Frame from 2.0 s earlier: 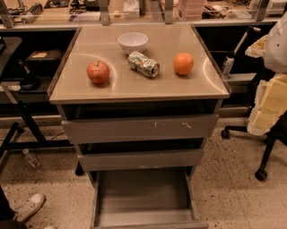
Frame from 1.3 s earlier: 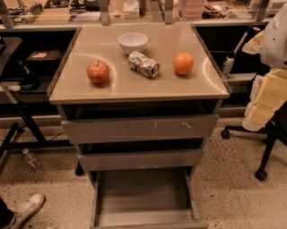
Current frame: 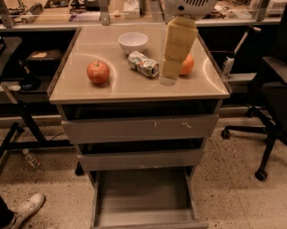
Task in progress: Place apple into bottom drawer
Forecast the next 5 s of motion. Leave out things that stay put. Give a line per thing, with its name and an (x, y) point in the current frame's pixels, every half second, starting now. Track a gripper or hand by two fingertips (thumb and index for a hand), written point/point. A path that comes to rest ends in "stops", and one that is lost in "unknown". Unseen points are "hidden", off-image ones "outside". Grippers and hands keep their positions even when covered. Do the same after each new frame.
robot gripper: (167, 83)/(167, 52) (140, 70)/(140, 43) (120, 62)/(120, 38) (106, 60)/(108, 38) (101, 63)/(103, 42) (98, 72)/(101, 50) (98, 76)/(100, 55) (94, 80)/(97, 59) (90, 84)/(93, 62) (91, 88)/(94, 66) (95, 90)/(98, 68)

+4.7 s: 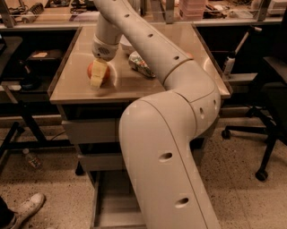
red apple: (98, 72) (98, 72) (98, 72) (98, 71) (102, 68) (110, 64) (126, 70) (136, 79) (135, 84) (143, 109) (151, 139)
robot gripper: (95, 90)/(98, 68) (95, 90)/(98, 68) (95, 88)/(98, 70) (95, 86)/(97, 72) (98, 83)/(100, 70) (105, 79)/(108, 66) (119, 86)/(122, 71) (128, 96)/(132, 79) (128, 101)/(131, 84) (133, 124)/(137, 107) (139, 153)/(144, 136)

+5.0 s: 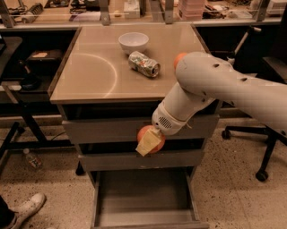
red apple: (151, 139) (152, 144) (150, 156) (148, 165) (147, 171) (150, 176) (154, 185) (154, 192) (154, 196) (153, 200) (151, 203)
robot gripper: (139, 153)/(144, 136) (140, 158)/(145, 141) (139, 167)/(143, 153) (137, 175)/(141, 162) (136, 180)/(141, 167) (138, 184)/(143, 172) (143, 191)/(148, 181) (144, 197)/(148, 188) (144, 200)/(148, 191) (143, 203)/(147, 195) (142, 205)/(146, 198)
human hand: outside (1, 173)/(2, 168) (4, 176)/(9, 165) outside outside outside (3, 190)/(8, 179) outside outside outside outside

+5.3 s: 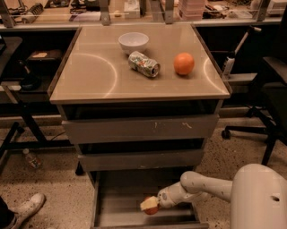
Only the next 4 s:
red apple: (151, 205) (148, 208) (148, 209) (148, 210) (146, 210) (144, 210) stops
robot gripper: (141, 207)/(145, 200) (138, 209)/(142, 202) (139, 209)/(142, 204) (139, 209)/(142, 204) (137, 209)/(140, 204) (135, 208)/(139, 204) (135, 208)/(138, 204) (134, 208)/(137, 203) (133, 209)/(137, 201)

